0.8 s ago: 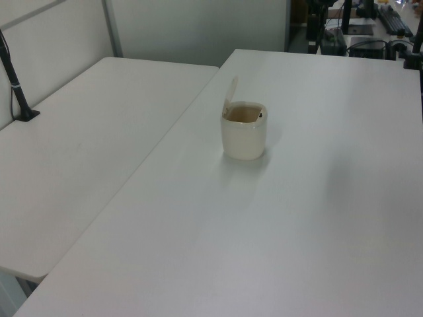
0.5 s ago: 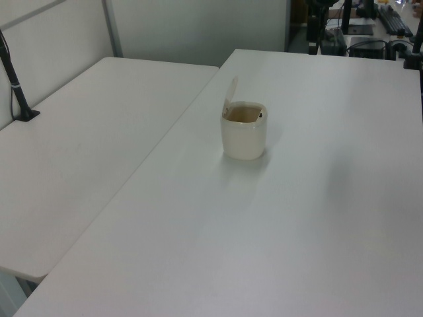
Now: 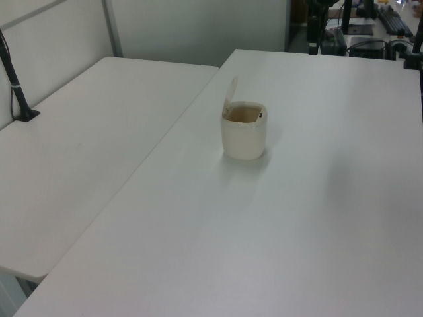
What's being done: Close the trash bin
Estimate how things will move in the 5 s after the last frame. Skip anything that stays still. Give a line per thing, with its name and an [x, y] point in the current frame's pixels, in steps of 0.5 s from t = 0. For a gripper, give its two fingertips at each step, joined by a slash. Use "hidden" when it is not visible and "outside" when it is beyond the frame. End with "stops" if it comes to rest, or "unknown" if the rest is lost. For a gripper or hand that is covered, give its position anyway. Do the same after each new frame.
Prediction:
cream trash bin lid: [230, 96] [230, 96] [230, 96] [230, 96] [230, 96] [230, 96] [231, 96] [235, 99] [242, 108] [244, 112] [243, 112]
gripper: [320, 41]/[313, 54] [317, 49]/[315, 54] [314, 52]/[314, 52] [281, 60]/[281, 60] [243, 59]/[243, 59] [226, 60]/[226, 60] [223, 73]/[223, 73] [233, 90]/[233, 90] [245, 112]/[245, 112] [245, 115]/[245, 115] [275, 89]/[275, 89]

